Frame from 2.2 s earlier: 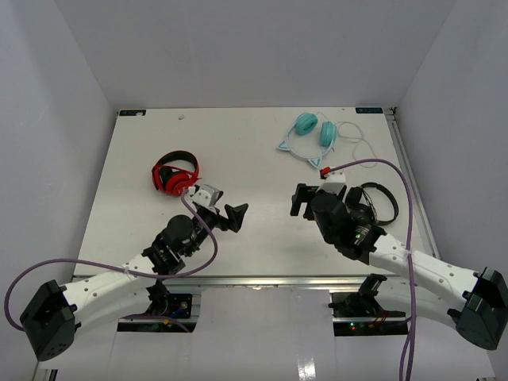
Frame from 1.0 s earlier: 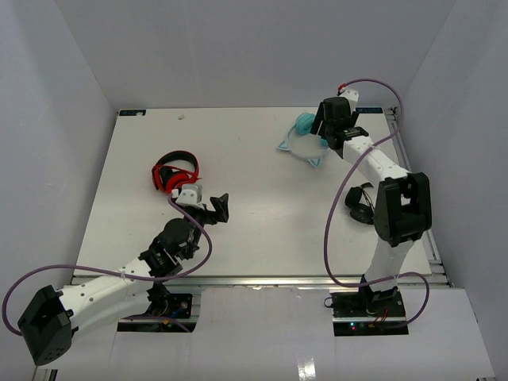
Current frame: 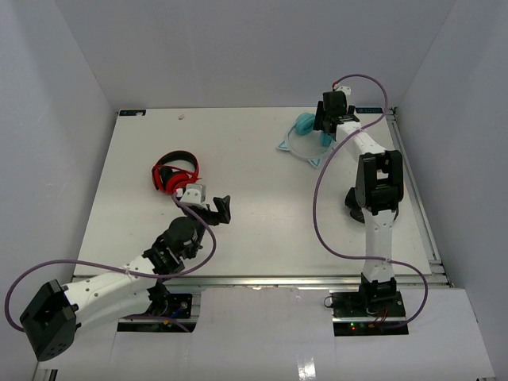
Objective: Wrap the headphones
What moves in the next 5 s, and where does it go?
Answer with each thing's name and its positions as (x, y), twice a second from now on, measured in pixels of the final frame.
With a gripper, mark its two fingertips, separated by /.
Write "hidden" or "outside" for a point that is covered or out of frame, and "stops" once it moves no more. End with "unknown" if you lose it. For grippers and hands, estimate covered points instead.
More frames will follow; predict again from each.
teal cat-ear headphones with white cable: (310, 140) (308, 139) (295, 146) (252, 176) (247, 180) (246, 183) (249, 184) (249, 182) (250, 184) stops
robot's left gripper: (202, 192)/(228, 196) (206, 194)/(232, 197) (208, 192)/(232, 194) (216, 189)/(236, 184) (216, 194)/(233, 187) (222, 197)/(235, 190) (224, 197)/(234, 192) (223, 195)/(235, 189) (224, 197)/(239, 190) (227, 195)/(232, 193) (224, 194)/(226, 193)
robot's right gripper: (322, 126)/(342, 129) (322, 130)/(338, 133) (320, 138)/(331, 141) (272, 170)/(282, 174) (265, 173)/(276, 178) (268, 177)/(279, 182) (270, 180)/(281, 185) (270, 179)/(281, 185) (271, 182)/(282, 189) (272, 181)/(283, 189) (266, 184)/(284, 194)

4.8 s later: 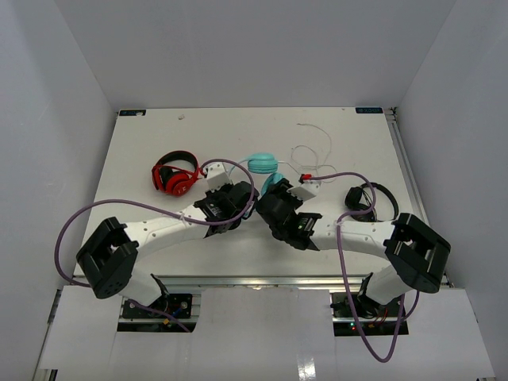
teal cat-ear headphones with white cable: (255, 184) (245, 186) (233, 189) (226, 196) (222, 196) (201, 169) (175, 153) (165, 149) (169, 151) (172, 150) (178, 151)
robot's left gripper: (228, 195)/(230, 194) (214, 190)/(216, 189) (199, 191)/(201, 191) (194, 191)/(196, 191) (191, 191)/(193, 191) (174, 166)/(176, 166) (146, 156)/(148, 156) (128, 156)/(131, 155) (135, 158)/(138, 157) (135, 158)/(138, 157) (144, 157)/(147, 156)
robot's right gripper: (271, 185)/(282, 192) (265, 197)/(288, 197) (281, 214)/(299, 196) (267, 226)/(280, 203) (254, 229)/(261, 208) (252, 229)/(257, 216) (262, 215)/(269, 204) (275, 215)/(285, 206) (271, 215)/(277, 209) (258, 230)/(263, 215) (241, 227)/(247, 214)

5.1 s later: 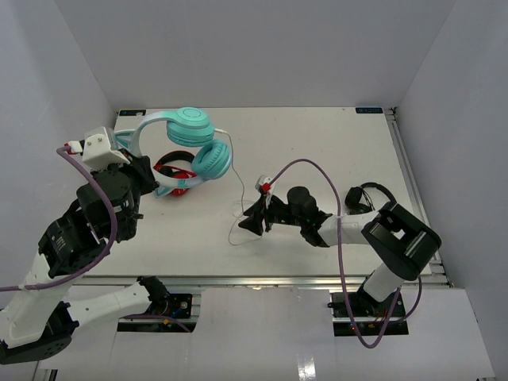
teal cat-ear headphones with white cable: (179, 151) (167, 147) (167, 150) (183, 161) (200, 172) (209, 186) (218, 200) (214, 198) (216, 203) (227, 221) (241, 241)
robot's left gripper: (145, 157)/(147, 156) (128, 156)/(130, 154) (120, 158)/(123, 157) (120, 159)/(123, 158) (159, 170)/(162, 169) (174, 180)/(176, 180) (187, 192)/(190, 192) (184, 189)/(186, 189) (182, 189)/(185, 189) (206, 203)/(208, 204) (224, 221)/(226, 222)
robot's right gripper: (238, 224)/(243, 213) (270, 187)/(270, 187) (329, 149)/(329, 149) (319, 154)/(320, 154) (292, 176)/(304, 165) (272, 220)/(273, 196) (256, 230)/(254, 206) (245, 238)/(241, 222) (243, 239)/(241, 230) (235, 223)/(235, 223) (229, 214)/(229, 214)

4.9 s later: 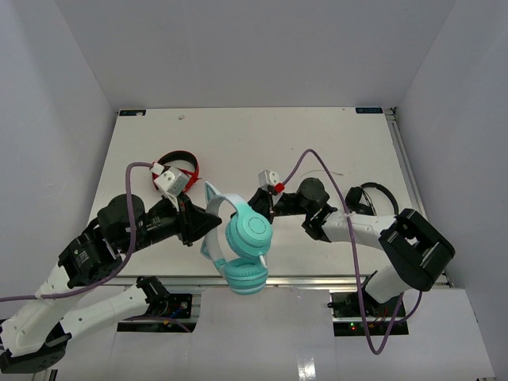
teal cat-ear headphones with white cable: (239, 240) (246, 244) (247, 251) (237, 249) (235, 239) (229, 228) (239, 219) (253, 221) (253, 238) (244, 241) (238, 235)
robot's left gripper: (220, 217)/(222, 219) (228, 223)/(230, 224) (232, 230)/(233, 231) (215, 232)/(217, 233) (211, 226)/(212, 227) (203, 216)/(205, 217) (214, 201)/(216, 203) (232, 199)/(234, 201) (238, 218)/(239, 219) (225, 224)/(227, 225) (215, 222)/(217, 223)
robot's right gripper: (231, 215)/(231, 215) (221, 211)/(221, 211) (218, 201)/(218, 201) (239, 182)/(239, 182) (248, 174)/(248, 174) (250, 178)/(250, 178) (230, 190)/(230, 190) (222, 190)/(222, 190) (221, 177)/(221, 177) (239, 169)/(239, 169) (239, 185)/(239, 185)

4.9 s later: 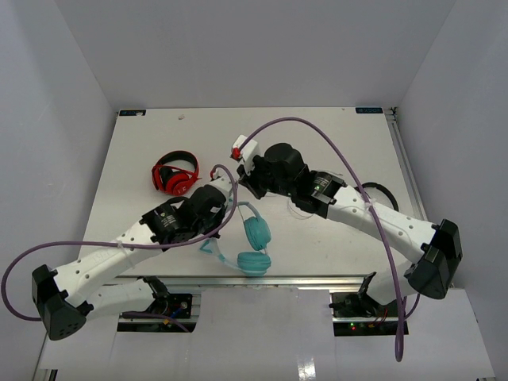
teal cat-ear headphones with white cable: (239, 237) (235, 228) (233, 226) (235, 219) (236, 213) (236, 204) (237, 197) (237, 193) stops
robot's left gripper: (217, 223)/(219, 223) (208, 217)/(210, 218) (206, 215)/(208, 216) (208, 211)/(210, 211) (207, 205)/(210, 205) (205, 197)/(208, 197) (205, 194)/(208, 194) (203, 190)/(205, 190) stops
robot's right gripper: (239, 181)/(239, 181) (242, 206)/(242, 206) (251, 214)/(251, 214) (240, 226)/(240, 226) (236, 234)/(236, 234) (233, 245)/(233, 245) (241, 242)/(241, 242) (250, 243)/(250, 243) (247, 241)/(247, 241) (246, 238)/(246, 238) (245, 242)/(245, 241)

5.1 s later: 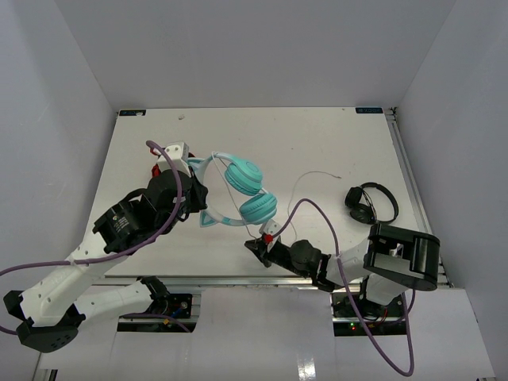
teal cat-ear headphones with white cable: (237, 190) (238, 196) (242, 231) (239, 235) (234, 230) (234, 228) (239, 220) (241, 215) (241, 205) (238, 196) (240, 206)
robot's left gripper: (203, 189)/(206, 189) (205, 190)/(207, 190) (222, 215)/(224, 216) (212, 216)/(214, 217) (211, 210)/(213, 211) (212, 211)/(214, 212) (213, 208)/(215, 209) (212, 208)/(214, 208) (211, 199)/(213, 199) (206, 193)/(208, 193) (203, 190)/(205, 189)
robot's right gripper: (245, 242)/(245, 241) (253, 246)/(253, 246) (257, 194)/(257, 194) (256, 176)/(256, 176) (251, 176)/(251, 176) (245, 182)/(245, 182) (241, 206)/(241, 206) (240, 220)/(240, 220) (236, 234)/(236, 234) (241, 241)/(241, 241) (240, 239)/(240, 239)

